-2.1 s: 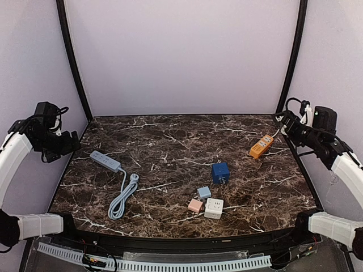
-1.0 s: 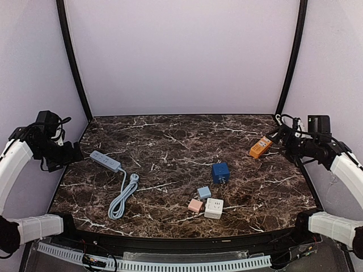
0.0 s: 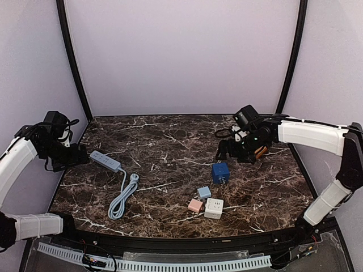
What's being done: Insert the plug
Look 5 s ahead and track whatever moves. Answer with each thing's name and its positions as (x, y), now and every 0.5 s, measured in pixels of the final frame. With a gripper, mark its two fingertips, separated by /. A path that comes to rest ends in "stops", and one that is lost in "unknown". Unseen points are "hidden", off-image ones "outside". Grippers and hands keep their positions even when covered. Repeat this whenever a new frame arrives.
dark blue cube plug adapter: (221, 173) (221, 173) (221, 173) (221, 173) (220, 173) (212, 153) (201, 135) (191, 140) (188, 143) (186, 146) (185, 149)
robot's left gripper: (68, 167)/(89, 161) (69, 167)/(90, 161) (69, 167)/(90, 161) (69, 167)/(90, 162) (70, 168)/(91, 162) (86, 153)/(103, 142) (113, 134)/(128, 121) (148, 131)/(165, 121) (170, 139)/(189, 131) (175, 144)/(193, 136) (176, 146)/(192, 140)
robot's right gripper: (217, 158)/(237, 161) (210, 170)/(232, 166) (213, 173)/(234, 168) (213, 175)/(228, 171) (213, 175)/(226, 171) (209, 145)/(221, 141) (200, 139)/(210, 132) (191, 148)/(199, 137) (187, 152)/(194, 139) (187, 152)/(194, 139) (184, 157)/(191, 143)

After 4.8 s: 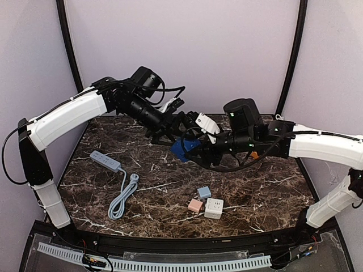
dark blue cube plug adapter: (185, 148) (184, 150) (183, 151) (182, 151) (183, 150) (181, 150) (171, 148) (164, 149) (159, 151) (153, 153) (149, 156)
robot's left gripper: (177, 145)/(194, 138) (175, 150)/(191, 145) (177, 155)/(191, 150) (178, 156)/(192, 151) (178, 158)/(190, 154) (176, 158)/(188, 153) (161, 154)/(174, 149) (162, 154)/(175, 145) (154, 159)/(167, 146) (147, 163)/(160, 151) (145, 166)/(159, 156)
robot's right gripper: (185, 155)/(192, 142) (183, 157)/(191, 143) (182, 158)/(190, 144) (181, 160)/(189, 145) (182, 160)/(190, 144) (182, 160)/(198, 138) (201, 162)/(219, 142) (227, 141)/(249, 139) (244, 137)/(263, 146) (245, 144)/(263, 152) (252, 145)/(265, 150)

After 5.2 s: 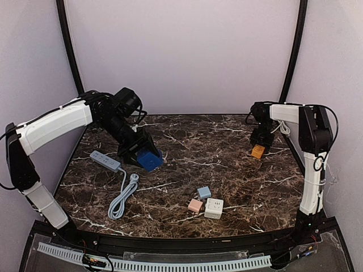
dark blue cube plug adapter: (149, 158) (147, 150) (140, 147) (137, 143) (143, 138) (154, 139) (165, 140) (177, 143) (189, 151) (196, 151) (194, 151)
orange power strip: (261, 146) (253, 147) (218, 155) (193, 166) (201, 176) (206, 176) stops
robot's left gripper: (144, 166)/(158, 156) (142, 158)/(157, 151) (135, 154)/(150, 151) (123, 145)/(136, 145) (136, 139)/(148, 143) (144, 141)/(155, 145) (157, 141)/(166, 145) (167, 146)/(176, 149) (182, 156)/(191, 159) (192, 156)/(199, 158) (186, 153)/(195, 158)
robot's right gripper: (255, 147)/(264, 150) (248, 148)/(257, 150) (208, 157)/(218, 156) (193, 182)/(200, 176) (203, 183)/(209, 175) (209, 180)/(216, 171) (206, 171)/(223, 157) (223, 152)/(244, 148) (234, 158)/(256, 154) (239, 160)/(261, 156) (241, 163)/(263, 158)

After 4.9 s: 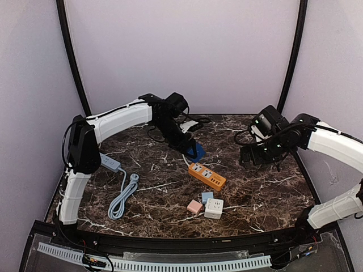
dark blue cube plug adapter: (194, 151) (194, 154) (194, 159) (195, 161) (195, 163) (192, 165) (189, 168) (187, 170) stops
orange power strip: (206, 176) (206, 176) (206, 176) (207, 176) (206, 177) (202, 180) (198, 183) (195, 185) stops
small light blue charger: (207, 198) (207, 198) (207, 198) (207, 198) (206, 198) (203, 199) (199, 201) (196, 202) stops
small pink charger: (195, 207) (195, 207) (195, 207) (195, 207) (194, 207) (192, 209) (191, 212) (189, 213) stops
robot's left gripper: (187, 153)/(195, 158) (187, 158)/(196, 163) (186, 159)/(195, 165) (187, 162)/(197, 168) (186, 161)/(196, 168) (189, 162)/(200, 169) (184, 166)/(195, 174) (176, 171)/(186, 179) stops
robot's right gripper: (241, 163)/(263, 159) (241, 163)/(263, 158) (241, 163)/(264, 159) (242, 163)/(265, 159) (243, 164)/(265, 159) (243, 165)/(265, 160) (243, 165)/(265, 161) (241, 166)/(263, 162) (240, 168)/(262, 163) (239, 169)/(261, 164) (237, 170)/(259, 166)

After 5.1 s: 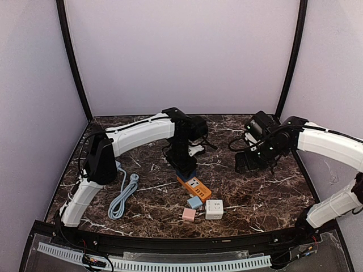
robot's left gripper: (176, 170)/(186, 179) (177, 170)/(187, 179) (173, 169)/(189, 182) (169, 153)/(186, 167) (139, 134)/(160, 151) (128, 149)/(152, 157) (133, 163)/(153, 168) (137, 164)/(154, 171) (136, 168)/(150, 174) (137, 169)/(151, 175) (141, 171)/(155, 177)
robot's right gripper: (236, 170)/(258, 166) (237, 168)/(259, 164) (238, 165)/(260, 162) (238, 164)/(259, 162) (233, 163)/(253, 160) (223, 186)/(241, 178) (218, 207)/(231, 193) (210, 203)/(219, 182) (212, 215)/(217, 192) (217, 214)/(221, 191) (218, 218)/(217, 195)

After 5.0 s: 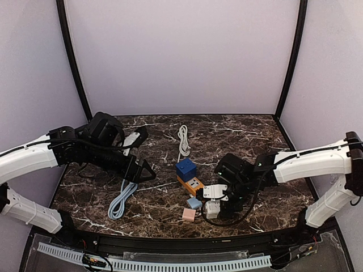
white cube plug adapter: (214, 209) (214, 210) (213, 212) (211, 210) (202, 198) (196, 187) (192, 178) (188, 170) (185, 164) stops
robot's left gripper: (141, 171)/(155, 177) (141, 171)/(154, 175) (141, 171)/(154, 175) (142, 170)/(155, 175) (142, 158)/(151, 170) (153, 151)/(154, 172) (169, 152)/(167, 172) (176, 158)/(176, 175) (180, 157)/(182, 172) (181, 157)/(183, 169) (182, 157)/(184, 167)
robot's right gripper: (218, 218)/(218, 195) (219, 222)/(217, 202) (217, 219)/(215, 206) (216, 219)/(214, 205) (206, 205)/(206, 190) (207, 199)/(205, 184) (197, 180)/(195, 165) (193, 174)/(192, 159) (190, 172)/(190, 157) (188, 171)/(188, 157) (188, 172)/(188, 152)

